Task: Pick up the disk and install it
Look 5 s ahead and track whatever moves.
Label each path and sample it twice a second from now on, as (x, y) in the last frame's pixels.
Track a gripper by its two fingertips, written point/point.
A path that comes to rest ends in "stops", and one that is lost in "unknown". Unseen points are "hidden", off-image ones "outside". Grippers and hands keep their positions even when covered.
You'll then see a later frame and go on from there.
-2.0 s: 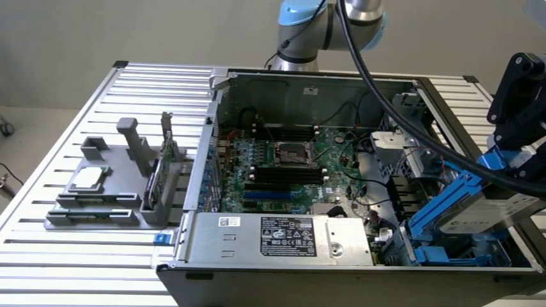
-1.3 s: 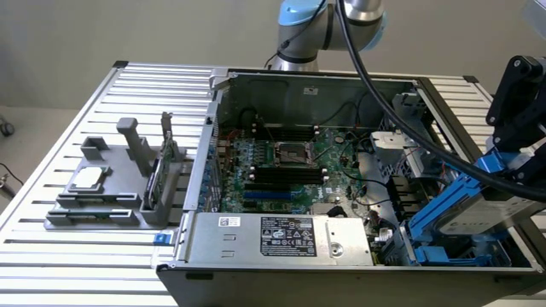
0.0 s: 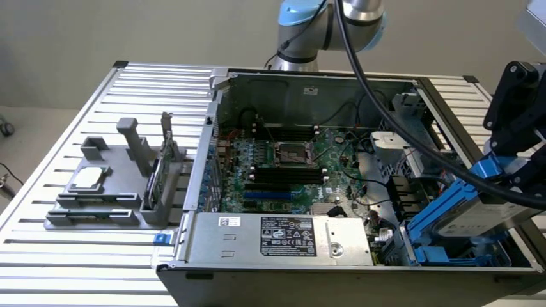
hard disk in blue caddy: (469, 203) (468, 204) (467, 205) (466, 206) (465, 207) (464, 207) (463, 208) (462, 208) (460, 211) (455, 220) (448, 232)

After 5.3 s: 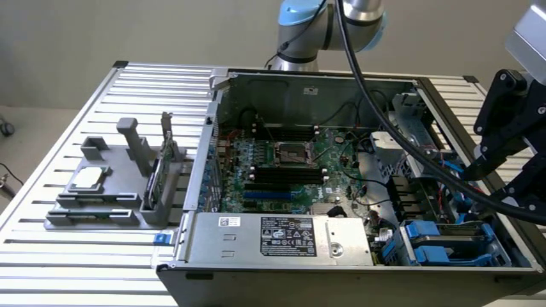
gripper: (475, 176)/(493, 205) (476, 176)/(494, 205) (478, 176)/(496, 205) (481, 176)/(499, 204) (485, 176)/(503, 204) (487, 178)/(503, 203) (490, 193)/(492, 196) (486, 199)/(487, 200) (484, 203)/(484, 204) (483, 206)/(484, 207) (480, 210)/(480, 210)

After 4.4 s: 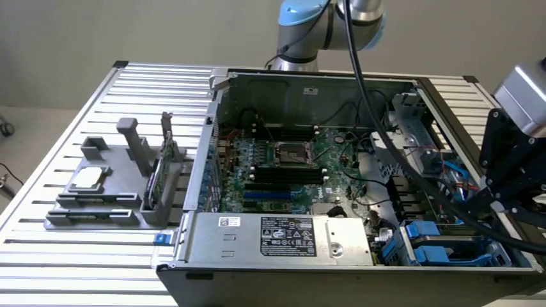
gripper: (483, 206)/(484, 206) (481, 209)/(481, 209) (477, 212)/(477, 213) (472, 215)/(472, 216) (468, 218)/(469, 218) (465, 220)/(465, 220) (462, 219)/(462, 220) (458, 221)/(458, 222) (456, 224)/(456, 224) stops

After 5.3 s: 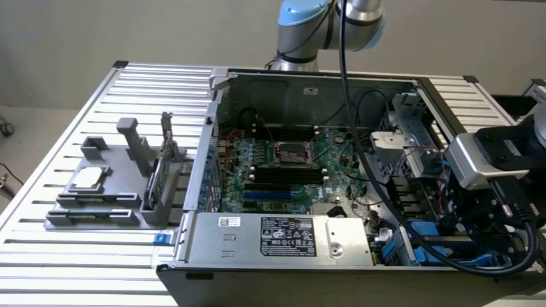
gripper: (453, 226)/(453, 226) (452, 226)/(452, 227) (452, 227)/(452, 227) (456, 223)/(456, 223) (465, 214)/(465, 214) (476, 204)/(476, 204) (480, 200)/(480, 200) (481, 200)/(481, 200) (482, 200)/(482, 200) stops

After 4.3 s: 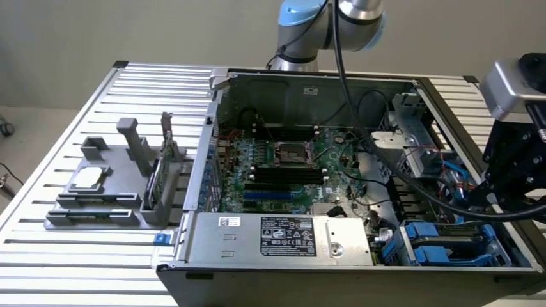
gripper: (483, 199)/(483, 200) (485, 200)/(485, 200) (487, 200)/(487, 200) (488, 200)/(488, 201) (490, 201)/(490, 201) (492, 202)/(492, 202) (494, 202)/(494, 203) (496, 203)/(496, 204) (498, 204)/(498, 205) stops

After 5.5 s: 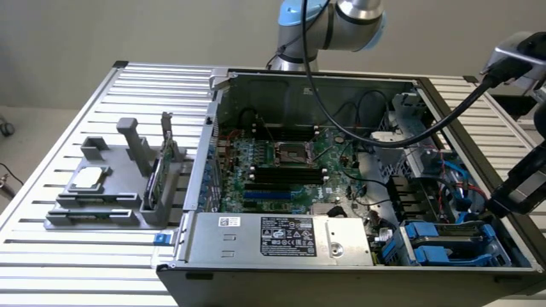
gripper: (503, 208)/(503, 208) (505, 209)/(504, 209) (506, 211)/(506, 211) (508, 212)/(507, 212) (508, 214)/(508, 214) (507, 215)/(507, 215) (505, 216)/(505, 216) (501, 217)/(500, 217) (497, 217)/(496, 217) stops

